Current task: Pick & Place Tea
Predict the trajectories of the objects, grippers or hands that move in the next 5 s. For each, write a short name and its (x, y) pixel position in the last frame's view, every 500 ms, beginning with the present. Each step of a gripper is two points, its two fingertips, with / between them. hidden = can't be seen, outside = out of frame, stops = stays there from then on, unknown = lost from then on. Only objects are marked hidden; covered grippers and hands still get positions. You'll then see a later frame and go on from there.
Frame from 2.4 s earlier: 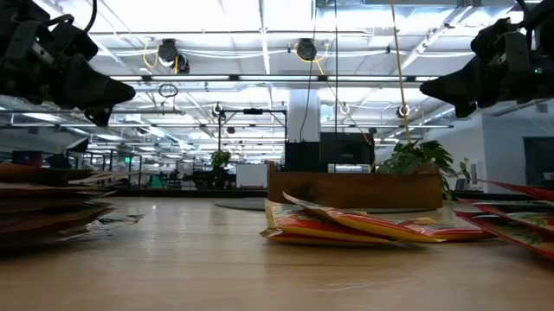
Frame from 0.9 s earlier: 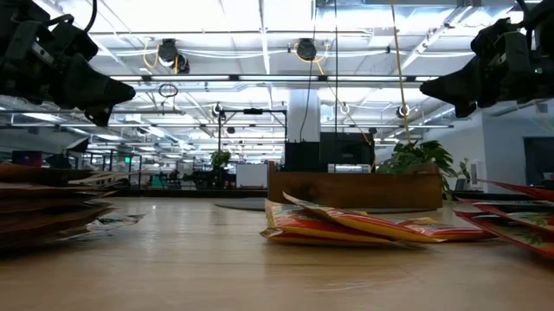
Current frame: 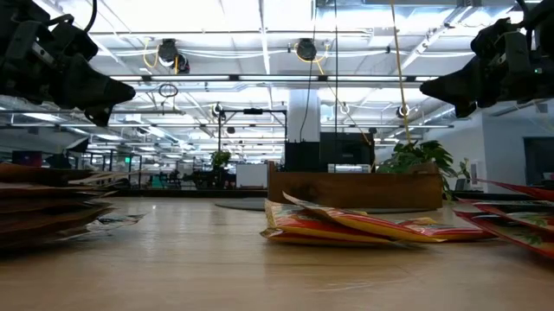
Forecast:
robot's left gripper: (135, 95)/(134, 94) (135, 95)/(134, 94) (135, 95)/(134, 94) (135, 95)/(134, 94) (135, 95)/(134, 94) (135, 95)/(134, 94) (135, 96)/(134, 94) (135, 95)/(134, 94) (135, 96)/(134, 94) (135, 95)/(134, 94) (138, 81)/(137, 79)

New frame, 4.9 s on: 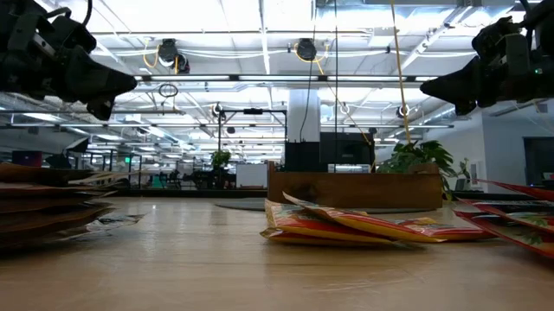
robot's left gripper: (138, 84)/(136, 82) (144, 61)/(143, 59) outside (299, 3)/(299, 2) outside (337, 4)/(338, 2) outside (488, 10)/outside (479, 24)/(486, 12) stops
robot's right gripper: (422, 109)/(422, 109) (422, 91)/(422, 91) (433, 78)/(433, 78) (449, 89)/(449, 89) (480, 49)/(480, 49) (456, 39)/(456, 39) (526, 97)/(506, 104) outside/(516, 166) outside/(536, 213) outside/(545, 233) outside/(545, 233)

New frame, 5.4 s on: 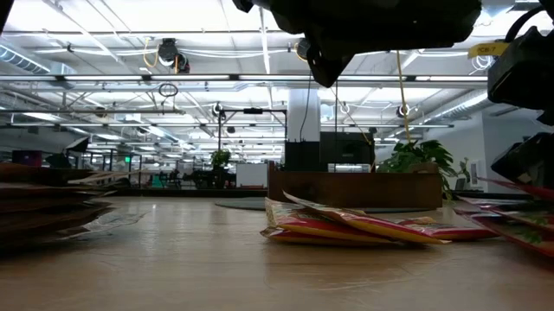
red tea packet: (532, 194) (532, 194) (530, 201) (531, 204) (532, 207) (536, 226) (537, 231) (537, 231) (535, 226) (533, 221) (530, 215)
red tea packet: (518, 210) (518, 210) (513, 211) (512, 212) (489, 207) (481, 219) (480, 222) (480, 222) (475, 219) (468, 216) (462, 212)
red tea packet: (522, 222) (522, 222) (517, 220) (515, 219) (487, 216) (456, 225) (450, 227) (450, 227) (443, 225) (435, 222) (426, 219)
red tea packet: (521, 236) (521, 236) (524, 231) (526, 229) (526, 248) (522, 252) (521, 252) (521, 252) (526, 249) (531, 246) (537, 242)
robot's left gripper: (471, 36)/(477, 25) (471, 36)/(476, 26) (468, 40)/(473, 30) (455, 59)/(460, 51) (453, 61)/(457, 54) (444, 73)/(448, 66) outside (455, 34)/(461, 21) (443, 25)/(448, 8) (454, 28)/(460, 13) (532, 31)/(547, 15)
robot's right gripper: outside/(550, 233) outside/(531, 228) outside/(550, 248) outside/(536, 245) (493, 198)/(493, 198) (469, 119)/(469, 119) outside outside outside outside outside

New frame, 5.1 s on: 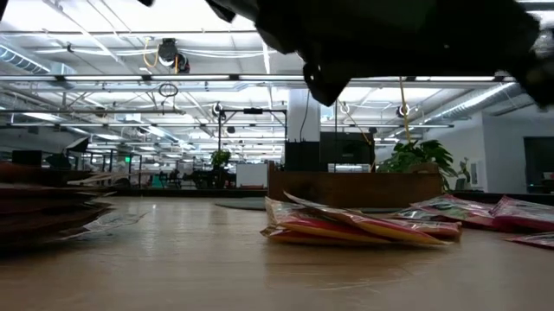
red tea packet: (530, 214) (530, 214) (530, 214) (530, 217) (531, 221) (532, 223) (534, 226) (536, 227) (542, 222) (528, 186) (487, 172)
red tea packet: (461, 212) (461, 212) (461, 212) (461, 212) (460, 212) (457, 213) (455, 215) (454, 215) (465, 214) (478, 215) (480, 216)
robot's left gripper: (522, 58)/(534, 46) outside (537, 147)/(544, 145) (533, 204)/(540, 204) (539, 209)/(547, 209) (536, 199)/(544, 199) (539, 237)/(547, 238) (540, 231)/(548, 232) (547, 217)/outside (385, 54)/(384, 49) (247, 62)/(244, 58)
robot's right gripper: outside outside outside outside outside outside outside outside outside outside (464, 102)/(464, 102)

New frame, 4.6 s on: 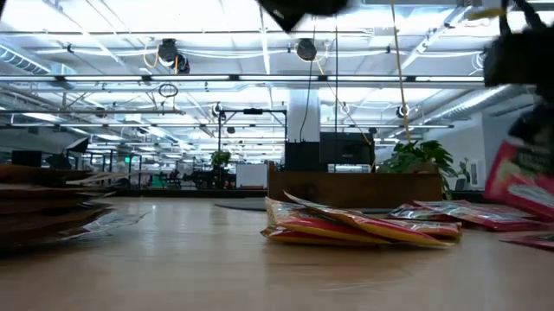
red tea packet: (525, 177) (478, 171) (432, 165) (396, 162) (402, 176) (397, 180) (393, 182) stops
robot's left gripper: (346, 18)/(343, 12) (246, 68)/(243, 64) (246, 77)/(243, 74) (255, 84)/(253, 81) (255, 84)/(253, 81) (255, 84)/(254, 81) (255, 85)/(253, 82) (284, 86)/(283, 83) (298, 113)/(297, 111) (295, 118)/(294, 115) (280, 105)/(277, 101)
robot's right gripper: outside (441, 94)/(441, 94) (406, 130)/(406, 130) (404, 154)/(404, 154) (409, 171)/(409, 171) (404, 172)/(398, 169) (400, 119)/(399, 117) (417, 95)/(398, 108) (443, 168)/(418, 172) (423, 175)/(399, 180) (381, 126)/(355, 142)

